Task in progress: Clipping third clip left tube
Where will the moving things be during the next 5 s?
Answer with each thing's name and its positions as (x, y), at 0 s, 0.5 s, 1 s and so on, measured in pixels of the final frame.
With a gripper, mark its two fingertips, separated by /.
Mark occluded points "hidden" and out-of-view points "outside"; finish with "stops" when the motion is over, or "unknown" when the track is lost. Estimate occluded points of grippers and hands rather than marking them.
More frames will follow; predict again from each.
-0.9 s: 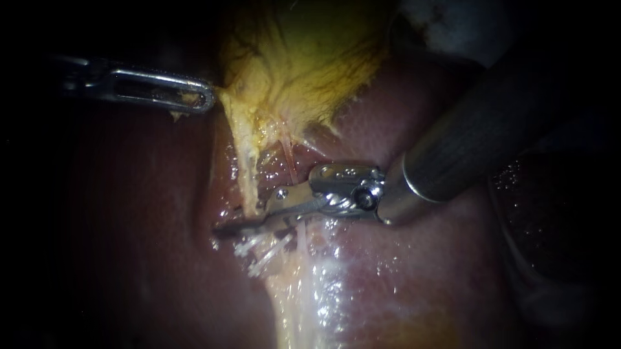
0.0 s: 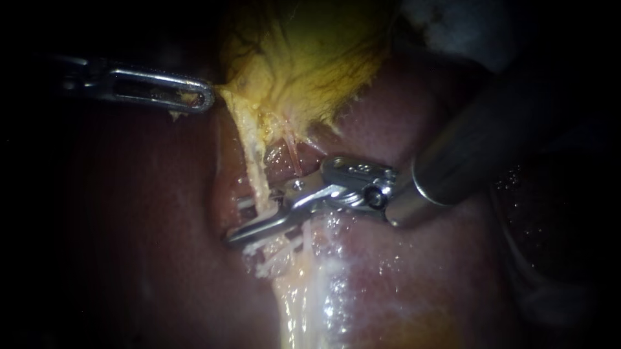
white surgical clip: (258, 213) (271, 217) (270, 216) (273, 218) (284, 219) (301, 212) (314, 204) (316, 194) (316, 187) (311, 196) (310, 201)
right gripper: (238, 202)/(226, 239) (246, 206)/(246, 246) (244, 205)/(245, 246) (248, 208)/(248, 251) (260, 208)/(259, 256) (277, 200)/(278, 248) (289, 192)/(294, 239) (289, 178)/(292, 231) (288, 167)/(291, 225) (280, 178)/(290, 233) (278, 189)/(290, 235)

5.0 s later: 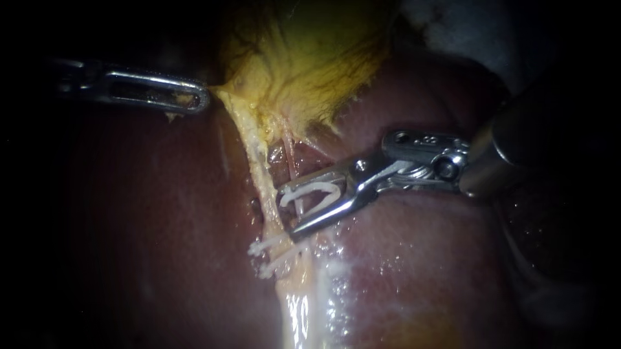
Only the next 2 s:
white surgical clip: (310, 201) (305, 207) (285, 209) (269, 205) (256, 199)
right gripper: (278, 189)/(290, 235) (277, 195)/(286, 238) (257, 200)/(268, 237) (242, 198)/(252, 232) (229, 192)/(236, 223)

